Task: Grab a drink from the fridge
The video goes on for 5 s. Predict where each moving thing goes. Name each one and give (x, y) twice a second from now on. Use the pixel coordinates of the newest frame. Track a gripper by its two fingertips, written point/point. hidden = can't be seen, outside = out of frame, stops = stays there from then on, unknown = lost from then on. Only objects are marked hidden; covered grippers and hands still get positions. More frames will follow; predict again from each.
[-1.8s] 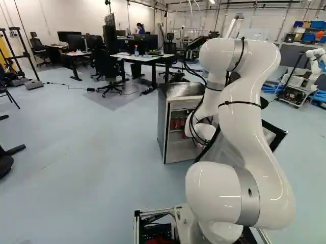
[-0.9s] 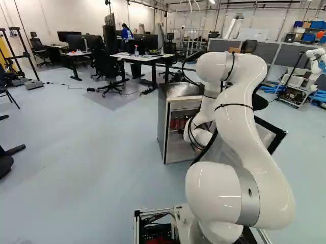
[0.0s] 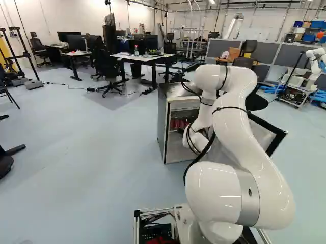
robot's right gripper: (180, 128)/(195, 127) (179, 127)/(194, 126) (180, 125)/(194, 124) (180, 123)/(194, 122) (179, 124)/(194, 123) (179, 123)/(194, 124) (180, 123)/(192, 123) (181, 123)/(191, 123) stops

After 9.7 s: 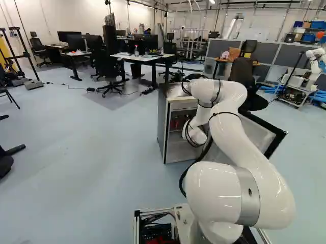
red drink can: (188, 120) (189, 119) (190, 118) (191, 117) (193, 116) (194, 115) (194, 113) (195, 110) (195, 106) (195, 102) (196, 98)
robot's right gripper: (184, 121)/(189, 121) (185, 120)/(190, 120) (187, 120)/(192, 120) (188, 120)/(194, 120) (189, 119)/(195, 119) (190, 117)/(196, 117) (190, 114)/(196, 114) (191, 109)/(197, 109) (191, 105)/(198, 105) (192, 99)/(198, 99) (192, 96)/(198, 96)

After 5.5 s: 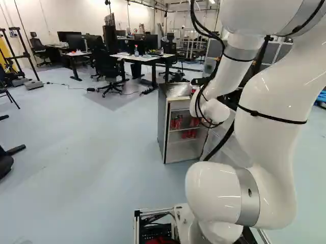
red drink can: (195, 95) (194, 90) (193, 89) (192, 89) stops
robot's right gripper: (191, 93)/(198, 93) (191, 90)/(197, 90) (189, 92)/(196, 91) (188, 91)/(194, 91) (187, 90)/(192, 89) (186, 89)/(192, 89) (182, 90)/(197, 89) (182, 91)/(199, 90) (187, 91)/(205, 90) (196, 90)/(215, 90) (206, 92)/(226, 94)

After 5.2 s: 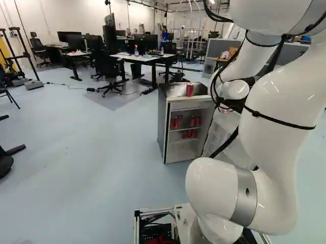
robot's right gripper: (210, 93)/(230, 95) (218, 94)/(240, 98) (227, 94)/(249, 100) (234, 95)/(256, 102) (240, 94)/(262, 104) (243, 98)/(265, 110) (247, 101)/(268, 113) (250, 102)/(271, 114) (249, 104)/(269, 117) (249, 105)/(268, 118) (248, 108)/(266, 121)

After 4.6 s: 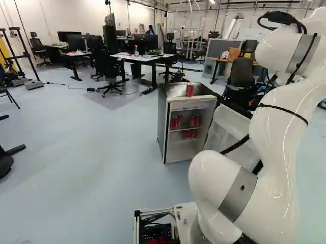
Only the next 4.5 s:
mini fridge door: (238, 141) (238, 141) (238, 141) (238, 141) (238, 141) (237, 142) (234, 143) (232, 144) (228, 144) (223, 145)
robot's right gripper: (249, 105)/(268, 118) (247, 109)/(266, 122) (247, 110)/(265, 123) (247, 111)/(266, 124) (247, 113)/(266, 127) (245, 115)/(265, 129) (244, 116)/(264, 130) (242, 117)/(262, 131) (239, 118)/(259, 132) (235, 118)/(255, 133)

